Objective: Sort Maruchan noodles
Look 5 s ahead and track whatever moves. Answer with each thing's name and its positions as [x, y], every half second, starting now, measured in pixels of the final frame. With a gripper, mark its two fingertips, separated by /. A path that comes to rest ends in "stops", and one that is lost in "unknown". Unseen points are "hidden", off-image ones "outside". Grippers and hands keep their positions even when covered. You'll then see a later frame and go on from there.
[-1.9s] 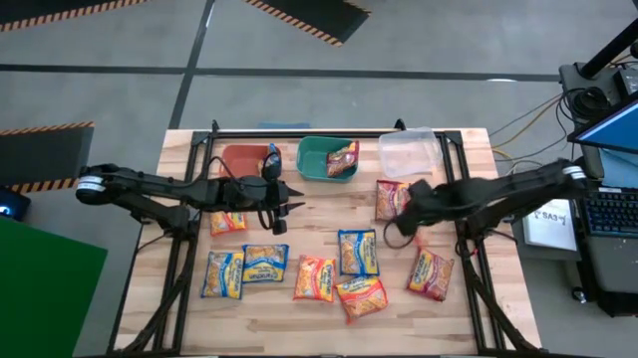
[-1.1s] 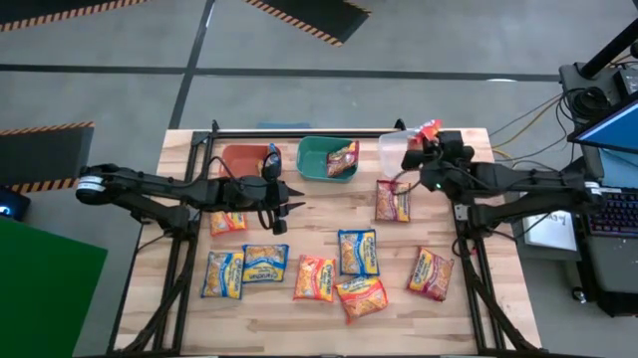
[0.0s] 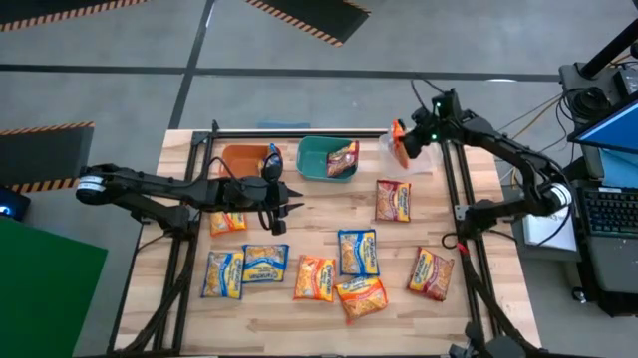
maroon noodle packet: [393, 201] [393, 201] [393, 201] [393, 201] [393, 201] [393, 201] [379, 203] [365, 206] [365, 206] [362, 205] [356, 204]
robot's left gripper: [302, 196]/[303, 203] [302, 197]/[303, 203] [302, 196]/[303, 203] [302, 196]/[303, 203] [300, 199]/[301, 205] [299, 200]/[300, 206] [301, 202]/[303, 208] [308, 206]/[310, 212] [328, 217]/[330, 222] [325, 223]/[326, 229] [324, 223]/[325, 229]
robot's right gripper: [399, 139]/[399, 139] [392, 147]/[392, 147] [390, 148]/[393, 146] [389, 138]/[395, 135] [382, 176]/[386, 171] [397, 204]/[398, 203] [380, 211]/[380, 211] [378, 210]/[378, 210] [393, 211]/[395, 209] [379, 221]/[383, 218] [352, 224]/[354, 222]

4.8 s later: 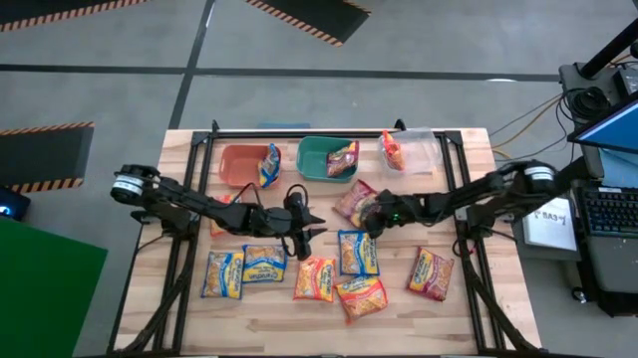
maroon noodle packet: [357, 204] [354, 203] [353, 203] [356, 203] [355, 203] [354, 203] [350, 204] [346, 205] [345, 205] [344, 194] [342, 176]
robot's left gripper: [325, 223]/[326, 229] [322, 223]/[324, 229] [330, 215]/[332, 220] [341, 210]/[343, 216] [338, 210]/[339, 215] [335, 206]/[337, 212] [332, 208]/[334, 213] [331, 208]/[334, 213] [331, 208]/[333, 213] [324, 206]/[326, 212] [305, 194]/[307, 200]
robot's right gripper: [364, 221]/[366, 219] [366, 203]/[368, 200] [375, 198]/[380, 194] [372, 201]/[384, 195] [369, 200]/[380, 195] [372, 200]/[383, 195] [355, 204]/[363, 199] [350, 205]/[355, 202] [351, 203]/[352, 203] [351, 196]/[351, 196] [348, 184]/[348, 183]

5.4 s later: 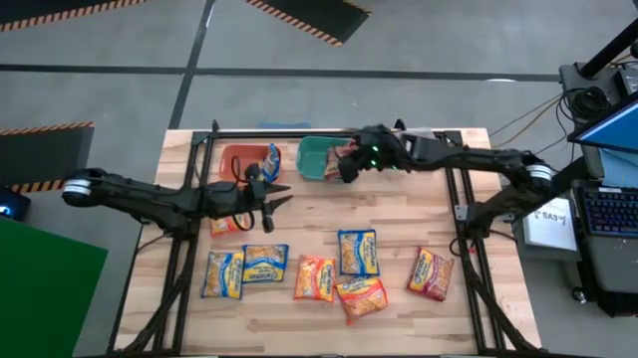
maroon noodle packet: [340, 162] [326, 162] stops
blue noodle packet: [358, 253] [358, 253] [358, 253] [358, 253] [358, 253] [358, 253] [358, 253] [358, 253] [337, 231] [316, 210] [316, 210]
robot's left gripper: [290, 189]/[292, 195] [288, 188]/[290, 194] [288, 188]/[290, 195] [288, 188]/[290, 195] [288, 188]/[290, 194] [288, 189]/[290, 195] [288, 189]/[290, 195] [288, 190]/[290, 196] [289, 189]/[291, 195] [297, 209]/[299, 214] [304, 213]/[307, 217]
robot's right gripper: [344, 156]/[344, 156] [323, 150]/[323, 150] [315, 153]/[316, 152] [301, 156]/[307, 151] [291, 155]/[297, 149] [314, 157]/[318, 152] [335, 191]/[335, 191] [355, 250]/[355, 250] [331, 225]/[331, 225] [334, 220]/[334, 220] [330, 209]/[330, 209]

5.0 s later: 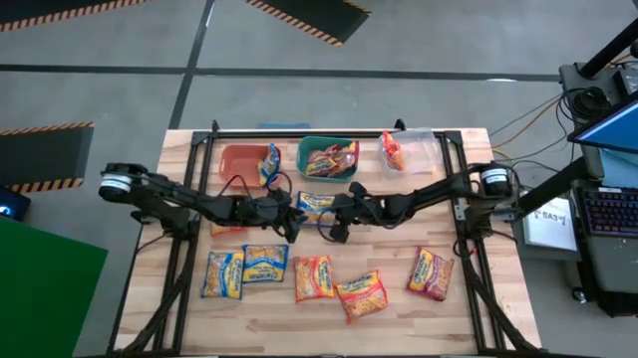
blue noodle packet: [316, 210] [320, 209] [320, 209] [320, 209] [320, 209] [319, 210] [297, 195] [265, 178] [249, 171] [243, 170] [240, 168]
robot's left gripper: [304, 213]/[307, 217] [297, 212]/[304, 217] [296, 207]/[306, 213] [303, 207]/[312, 212] [310, 208]/[314, 211] [312, 208]/[312, 208] [295, 193]/[295, 193] [238, 157]/[238, 157] [225, 161]/[226, 161] [232, 156]/[232, 156] [232, 160]/[232, 162]
robot's right gripper: [330, 209]/[330, 209] [334, 212]/[334, 212] [333, 213]/[333, 213] [332, 212]/[332, 212] [331, 212]/[331, 212] [333, 202]/[333, 202] [343, 186]/[343, 186] stops

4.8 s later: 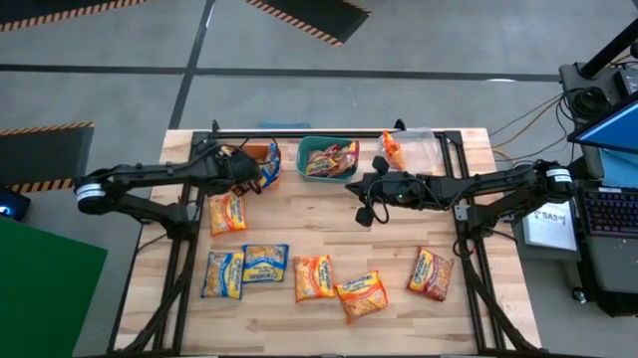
maroon noodle packet: [431, 273] [431, 273] [431, 273] [431, 273] [431, 273] [431, 273] [431, 273] [427, 273] [427, 273] [383, 251] [346, 224]
robot's left gripper: [229, 161]/[230, 161] [232, 162]/[234, 165] [234, 159]/[239, 165] [278, 199]/[281, 208] [298, 221]/[298, 230] [298, 219]/[299, 228] [298, 219]/[299, 228] [296, 220]/[297, 229] [295, 220]/[296, 229] [298, 220]/[299, 229] [301, 223]/[302, 232]
robot's right gripper: [346, 186]/[346, 186] [346, 186]/[346, 186] [347, 188]/[347, 188] [363, 223]/[363, 223] [394, 262]/[394, 262] [450, 279]/[450, 279] [423, 277]/[423, 277] [368, 249]/[368, 249] [436, 268]/[436, 268] [379, 233]/[379, 233] [356, 233]/[356, 233]

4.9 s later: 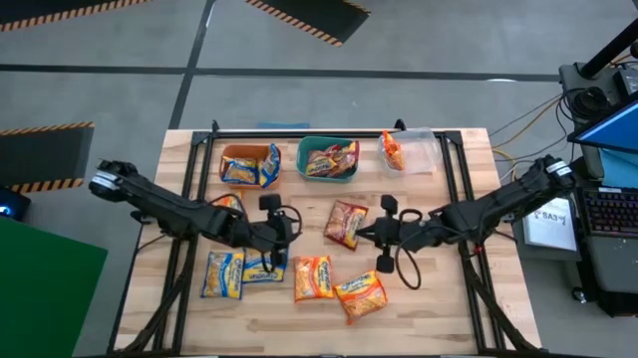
robot's left gripper: [300, 222]/[301, 231] [309, 231]/[310, 239] [327, 236]/[327, 239] [331, 227]/[331, 228] [329, 231]/[329, 232] [329, 232]/[329, 232] [329, 232]/[329, 232] [326, 231]/[326, 231] [323, 225]/[323, 226] [324, 209]/[326, 224] [336, 212]/[339, 226]
robot's right gripper: [357, 232]/[357, 232] [362, 234]/[362, 234] [377, 231]/[378, 231] [367, 212]/[375, 208] [360, 211]/[369, 207] [345, 223]/[351, 218] [343, 222]/[345, 219] [343, 219]/[344, 219] [343, 227]/[343, 225] stops

